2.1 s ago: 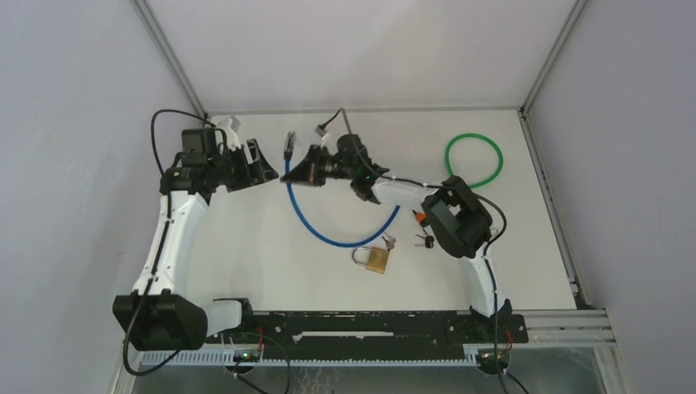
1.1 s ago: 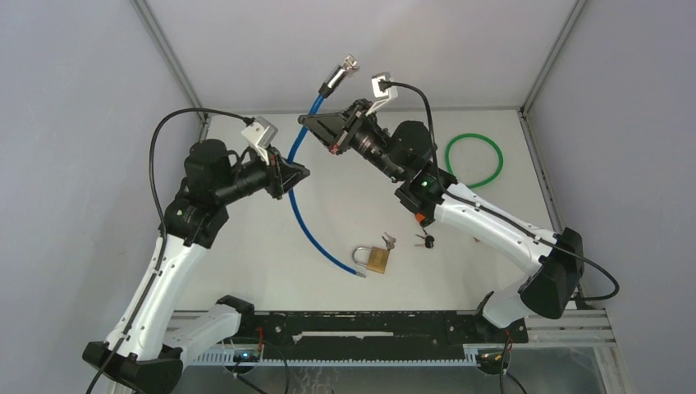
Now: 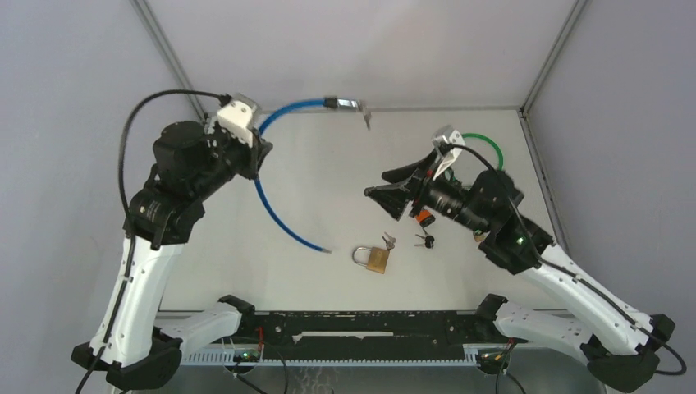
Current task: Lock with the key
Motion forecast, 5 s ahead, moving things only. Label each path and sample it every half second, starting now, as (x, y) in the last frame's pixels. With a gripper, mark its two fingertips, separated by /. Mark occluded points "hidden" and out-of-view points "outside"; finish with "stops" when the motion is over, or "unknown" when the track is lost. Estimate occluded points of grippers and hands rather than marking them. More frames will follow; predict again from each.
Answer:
blue cable lock: (291, 161) (292, 80) (307, 74) (324, 85) (337, 129) (342, 170) (338, 183) (334, 196) (330, 210) (326, 221) (326, 222)
silver cable lock keys: (365, 113) (356, 24) (373, 17) (388, 33) (384, 75) (378, 111) (369, 126) (359, 141) (349, 156) (342, 169) (342, 171)
robot's left gripper: (268, 141)/(271, 143) (273, 90)/(276, 91) (283, 77)/(287, 78) (298, 87)/(301, 88) (300, 154)/(303, 156) (315, 172)/(320, 180) (318, 186)/(318, 186) (315, 187)/(315, 188) (317, 194)/(317, 194) stops
robot's right gripper: (366, 188)/(381, 174) (311, 165)/(321, 187) (308, 149)/(307, 178) (317, 151)/(316, 154) (358, 145)/(358, 145) (362, 177)/(362, 177) (366, 200)/(366, 200) (360, 229)/(360, 229) (358, 224)/(358, 224) stops

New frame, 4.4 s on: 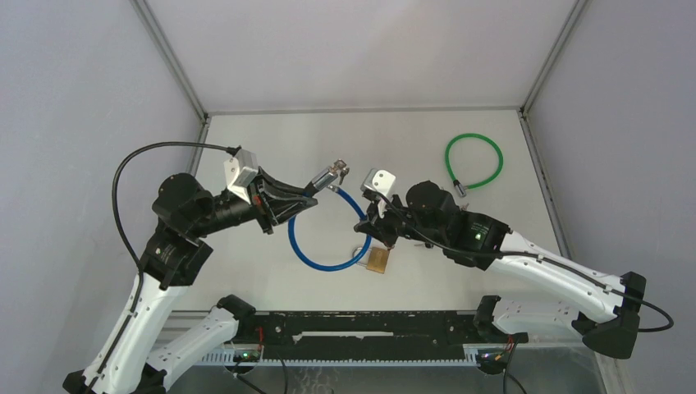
silver cable lock keys: (341, 169) (342, 171) (343, 173) (343, 175) (344, 177) (345, 180) (345, 182) (346, 184) (347, 186) stops
robot's left gripper: (317, 195)/(318, 196) (320, 199)/(320, 200) (320, 186)/(320, 186) (319, 190)/(319, 191) (320, 193)/(320, 194) (322, 198)/(322, 199) (320, 199)/(320, 200) (327, 215)/(327, 215) (326, 211)/(326, 212) (329, 207)/(329, 208) (331, 204)/(331, 204)
robot's right gripper: (358, 224)/(358, 224) (362, 222)/(362, 222) (363, 224)/(363, 224) (364, 224)/(364, 224) (364, 224)/(364, 224) (364, 223)/(364, 223) (365, 225)/(365, 225) (363, 236)/(363, 236) (349, 232)/(349, 232) (349, 223)/(349, 223) (344, 215)/(344, 215)

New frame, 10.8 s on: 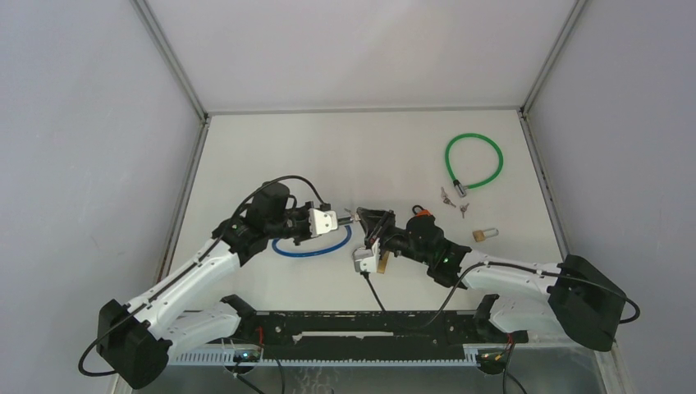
robot's right gripper: (356, 214)/(356, 212) (356, 218)/(356, 218) (368, 236)/(371, 212) (364, 215)/(371, 210) (357, 219)/(359, 219) (356, 223)/(356, 223) (352, 228)/(352, 228) (353, 228)/(353, 228) (355, 227)/(355, 227) (371, 260)/(382, 227) (342, 243)/(357, 225)

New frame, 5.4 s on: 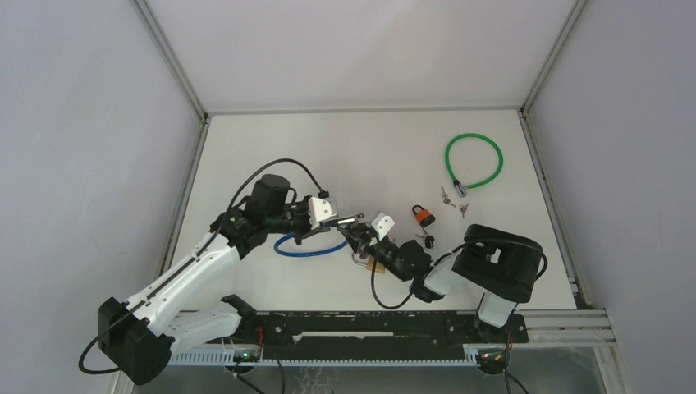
robot's left gripper: (329, 226)/(329, 227) (331, 223)/(331, 224) (331, 223)/(332, 223) (333, 224)/(333, 225) (335, 228)/(335, 229) (336, 232)/(336, 232) (336, 238)/(336, 238) (339, 239)/(339, 239) (341, 237)/(341, 237) (338, 233)/(338, 233) (337, 231)/(337, 232)
robot's right gripper: (339, 226)/(343, 222) (344, 224)/(344, 224) (344, 225)/(344, 225) (344, 226)/(344, 226) (345, 225)/(345, 225) (347, 226)/(347, 226) (347, 231)/(347, 231) (350, 230)/(350, 230) (350, 230)/(352, 227) (347, 247)/(357, 231) (384, 220)/(393, 201)

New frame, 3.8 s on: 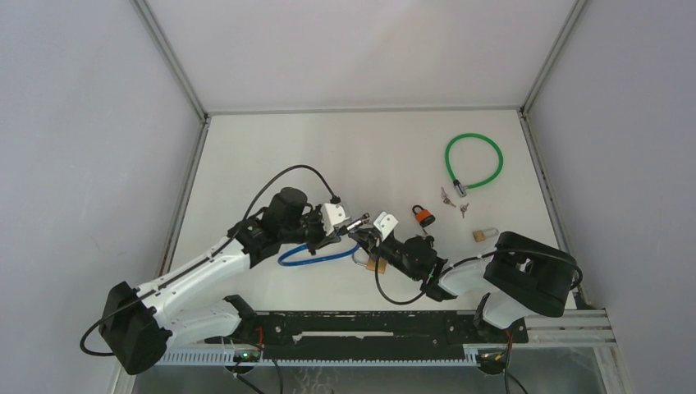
silver cable lock keys: (365, 217) (366, 219) (367, 221) (368, 225) (367, 226) (367, 229) (368, 232) (369, 231) (369, 228) stops
robot's right gripper: (352, 230)/(352, 230) (345, 232)/(353, 223) (369, 260)/(375, 240) (376, 217)/(382, 204) (365, 226)/(366, 223) (365, 226)/(365, 226) (366, 232)/(366, 232) (370, 217)/(377, 239) (369, 256)/(383, 236) (357, 248)/(367, 236) (350, 234)/(359, 225)

